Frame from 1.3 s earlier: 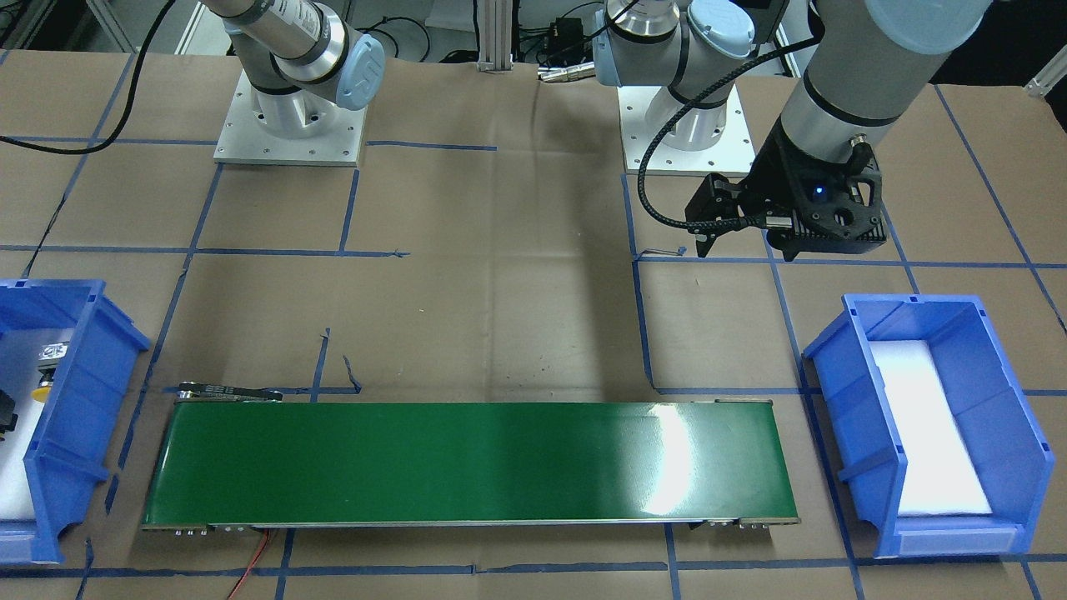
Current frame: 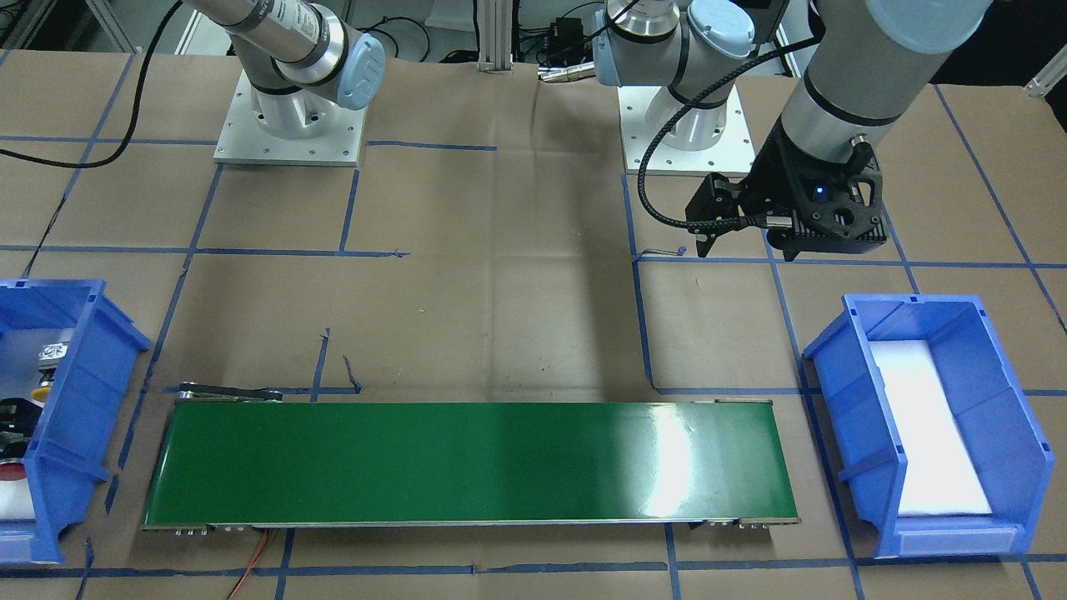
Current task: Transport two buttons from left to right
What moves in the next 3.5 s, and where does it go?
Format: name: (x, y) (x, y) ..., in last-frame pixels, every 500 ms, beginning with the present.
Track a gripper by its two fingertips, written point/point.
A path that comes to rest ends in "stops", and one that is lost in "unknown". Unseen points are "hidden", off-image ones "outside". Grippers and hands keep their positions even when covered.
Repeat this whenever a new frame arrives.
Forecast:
robot's right gripper: (38, 429)/outside (7, 423)/outside outside (143, 295)/(36, 315) (267, 246)/(177, 249) (299, 219)/(213, 220) (303, 209)/(219, 211) (303, 212)/(219, 213)

